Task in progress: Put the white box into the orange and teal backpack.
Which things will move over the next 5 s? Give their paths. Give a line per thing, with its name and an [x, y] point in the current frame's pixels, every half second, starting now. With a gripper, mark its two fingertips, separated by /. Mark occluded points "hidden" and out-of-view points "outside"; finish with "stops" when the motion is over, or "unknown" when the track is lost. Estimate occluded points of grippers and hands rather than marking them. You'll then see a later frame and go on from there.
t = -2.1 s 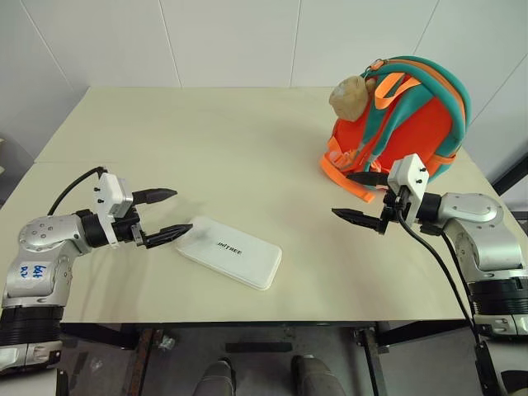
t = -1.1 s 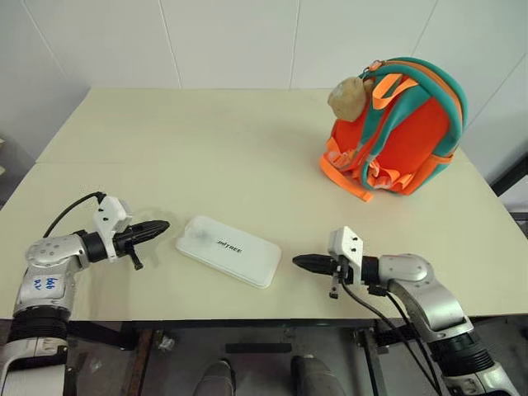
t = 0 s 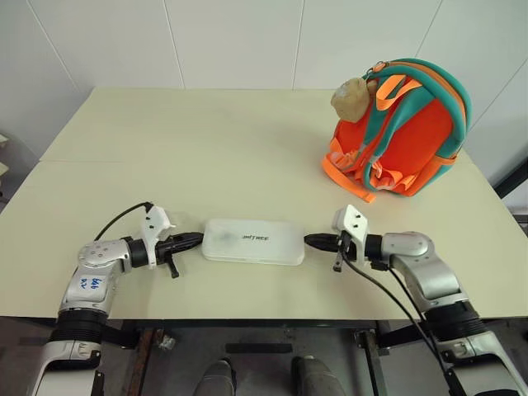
white box: [253, 242] [274, 240] [279, 242] [279, 244] [279, 244] [277, 242] [264, 235] [243, 221] [224, 212] [208, 211] [192, 210]
orange and teal backpack: [398, 128] [398, 128] [398, 128] [398, 128] [398, 128] [398, 128] [398, 128] [398, 128] [398, 128] [383, 127] [368, 127]
beige plush zipper charm: [349, 99] [349, 99] [349, 99] [349, 99] [349, 99] [349, 99] [349, 99] [349, 99] [349, 99] [328, 105] [307, 111]
left gripper: [204, 235]/[204, 238] [222, 238]/[223, 240] [214, 233]/[224, 247] [216, 233]/[226, 244] [232, 239]/[238, 236] [246, 240]/[253, 235] [245, 235]/[251, 230] [223, 228]/[228, 223] [204, 224]/[208, 219] [190, 224]/[194, 220] [176, 224]/[179, 220]
right gripper: [304, 238]/[304, 240] [322, 227]/[320, 234] [344, 218]/[335, 238] [349, 224]/[341, 250] [337, 235]/[332, 262] [326, 239]/[319, 266] [336, 223]/[327, 249] [369, 182]/[350, 205] [392, 141]/[365, 160] [354, 143]/[336, 152] [316, 146]/[307, 144]

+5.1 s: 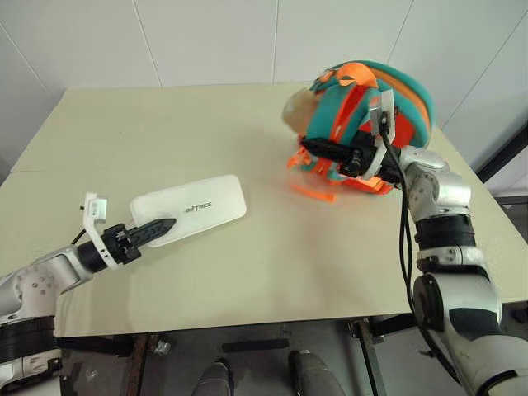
white box: [189, 210] [170, 197] [154, 179] [176, 177] [235, 171] hidden hidden hidden hidden hidden hidden
orange and teal backpack: [365, 127] [329, 158] [310, 183] [310, 188] [313, 188] [313, 189] [311, 189] [309, 189] [305, 190] [300, 190] [296, 190]
beige plush zipper charm: [303, 112] [271, 149] [256, 184] [256, 193] [257, 195] [252, 198] [247, 198] [246, 197] [229, 192] [203, 185] [196, 201]
left gripper: [173, 224]/[177, 220] [155, 215]/[158, 212] [136, 202]/[140, 198] [155, 191]/[160, 194] [208, 176]/[213, 186] [261, 173]/[265, 185] [261, 177]/[263, 199] [230, 178]/[230, 220] [214, 174]/[217, 214] [188, 172]/[195, 197] [182, 190]/[190, 210]
right gripper: [309, 146]/[301, 143] [297, 181]/[292, 181] [296, 219]/[292, 221] [296, 229]/[292, 233] [295, 231]/[291, 235] [292, 232]/[288, 236] stops

